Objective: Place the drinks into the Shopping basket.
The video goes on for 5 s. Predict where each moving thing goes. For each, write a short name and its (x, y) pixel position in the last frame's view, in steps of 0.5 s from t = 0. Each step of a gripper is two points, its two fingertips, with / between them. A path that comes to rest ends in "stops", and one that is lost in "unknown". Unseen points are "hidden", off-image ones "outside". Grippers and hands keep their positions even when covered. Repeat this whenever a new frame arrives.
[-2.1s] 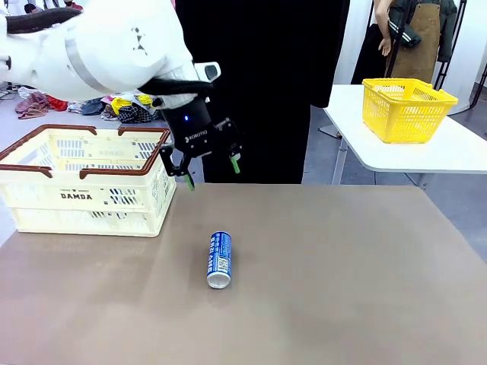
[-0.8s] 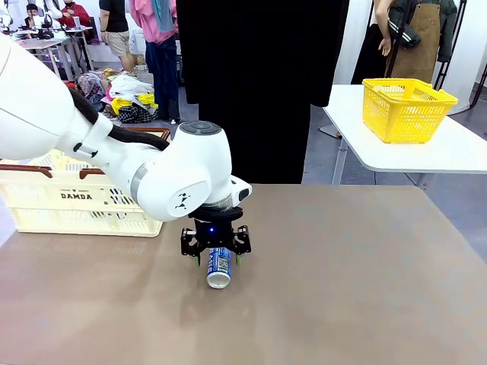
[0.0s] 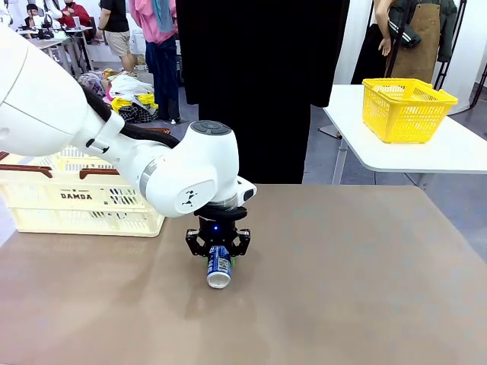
blue drink can: (219, 260) (213, 232) (206, 203) (205, 202) (205, 199) (105, 142) (47, 112) (53, 121) (59, 131) (68, 158) (73, 168)
robot's left gripper: (231, 265)/(210, 264) (230, 256)/(208, 256) (221, 206)/(196, 204) (221, 207)/(196, 205) (217, 200)/(193, 198) (107, 113)/(86, 114) (60, 117)/(39, 122) (66, 120)/(45, 125) (70, 132)/(51, 136) (77, 164)/(61, 165) (83, 176)/(66, 178)

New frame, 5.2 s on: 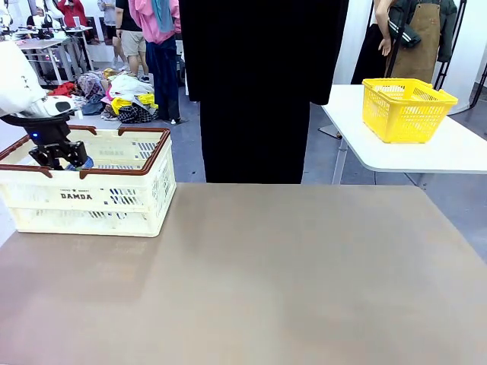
robot's left gripper: (83, 178)/(67, 179) (85, 175)/(61, 177) (87, 162)/(58, 165) (75, 100)/(59, 120) (47, 88)/(54, 121) (47, 88)/(54, 121) (47, 88)/(54, 121) (32, 89)/(43, 124) outside stops

